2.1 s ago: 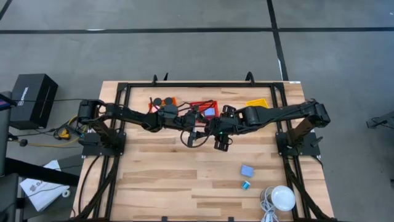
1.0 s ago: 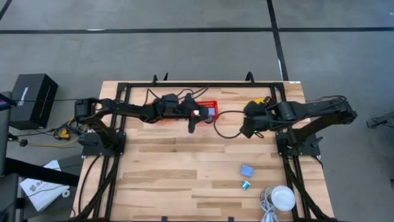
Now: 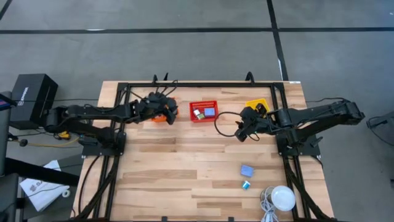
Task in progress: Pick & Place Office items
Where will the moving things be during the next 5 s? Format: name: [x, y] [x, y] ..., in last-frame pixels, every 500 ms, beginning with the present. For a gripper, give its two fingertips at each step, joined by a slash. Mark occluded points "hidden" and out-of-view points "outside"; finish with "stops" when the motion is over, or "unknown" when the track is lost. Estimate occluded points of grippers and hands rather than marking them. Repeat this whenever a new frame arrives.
robot's left gripper: [172, 101]/[178, 106] [166, 102]/[172, 107] [163, 104]/[171, 109] [169, 98]/[175, 104] [173, 103]/[177, 109] [173, 102]/[177, 109] [173, 100]/[177, 106] stops
robot's right gripper: [236, 121]/[241, 116] [235, 121]/[240, 116] [229, 123]/[233, 117] [228, 125]/[232, 119] [246, 156]/[247, 149] [254, 153]/[258, 147] [253, 161]/[255, 154] [249, 174]/[248, 164] [250, 192]/[245, 181] [251, 189]/[244, 179] [247, 192]/[243, 183]

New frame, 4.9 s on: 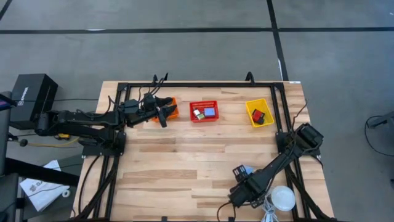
robot's right gripper: [248, 192]/[243, 182] [245, 188]/[243, 184] [232, 169]/[230, 164] [208, 118]/[208, 113] [208, 114]/[208, 108] [221, 127]/[220, 117] [242, 152]/[241, 141] [253, 169]/[254, 158] [250, 170]/[251, 159] [248, 177]/[249, 167] [250, 178]/[250, 168]

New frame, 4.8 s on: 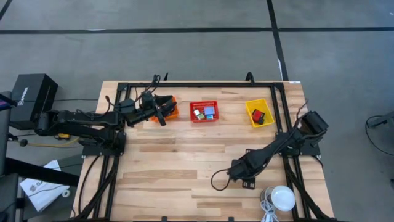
light blue box: hidden hidden [235, 162] hidden [202, 102] [200, 110] [200, 115] stops
robot's left gripper: [173, 96]/[177, 102] [173, 96]/[176, 102] [173, 96]/[176, 102] [173, 96]/[176, 102] [173, 96]/[176, 102] [173, 96]/[176, 102] [173, 95]/[176, 101] [173, 95]/[176, 102] [168, 105]/[168, 105] [152, 105]/[152, 105] [148, 112]/[148, 112]
robot's right gripper: [249, 177]/[250, 167] [249, 177]/[249, 169] [244, 168]/[242, 160] [228, 139]/[225, 132] [208, 110]/[207, 102] [203, 116]/[203, 108] [203, 118]/[202, 109] [215, 117]/[214, 107] [230, 120]/[228, 108] [245, 114]/[247, 102] [260, 114]/[263, 103]

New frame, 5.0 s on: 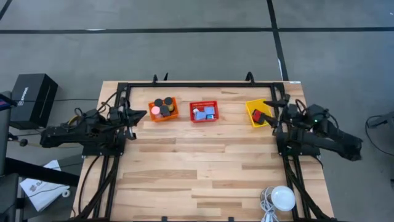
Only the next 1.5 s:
robot's left gripper: [148, 112]/[148, 112] [148, 116]/[148, 116] [149, 119]/[149, 120] [155, 123]/[155, 123]
robot's right gripper: [260, 114]/[263, 103] [252, 115]/[256, 105] [248, 118]/[252, 109] [248, 119]/[251, 109]

